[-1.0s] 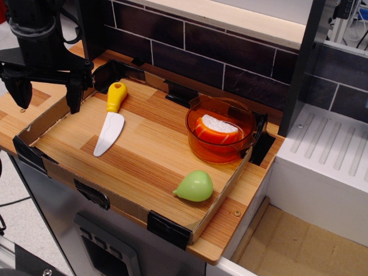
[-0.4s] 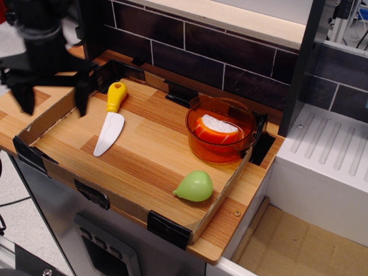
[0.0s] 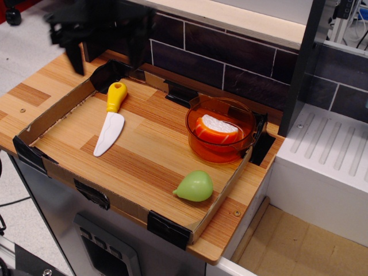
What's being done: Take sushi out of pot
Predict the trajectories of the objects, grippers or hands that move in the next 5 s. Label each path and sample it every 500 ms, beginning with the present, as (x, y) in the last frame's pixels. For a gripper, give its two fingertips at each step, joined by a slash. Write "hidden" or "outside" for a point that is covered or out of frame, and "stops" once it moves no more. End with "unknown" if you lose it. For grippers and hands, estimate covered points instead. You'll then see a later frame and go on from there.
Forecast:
orange and white salmon sushi: (217, 130) (217, 130) (217, 130) (218, 130) (225, 128) (225, 130) (225, 131) (227, 108) (209, 62) (143, 104) (147, 156)
black robot gripper: (80, 74)/(135, 67) (133, 73)/(172, 54) (184, 89)/(209, 61) (209, 115)/(232, 90) (217, 138)/(239, 117) (214, 140)/(237, 120) (216, 140)/(235, 122) (216, 113)/(235, 95) (194, 70)/(216, 51) (127, 110)/(151, 92) (129, 162)/(158, 147)

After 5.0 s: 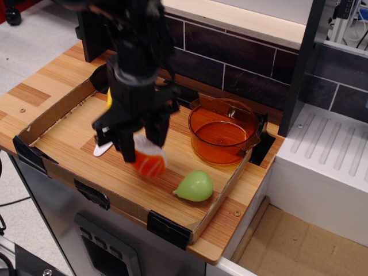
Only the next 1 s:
orange and white salmon sushi: (147, 156) (139, 173) (125, 173)
black robot gripper: (129, 162)/(158, 147) (120, 179)/(151, 166) (101, 179)/(138, 165)

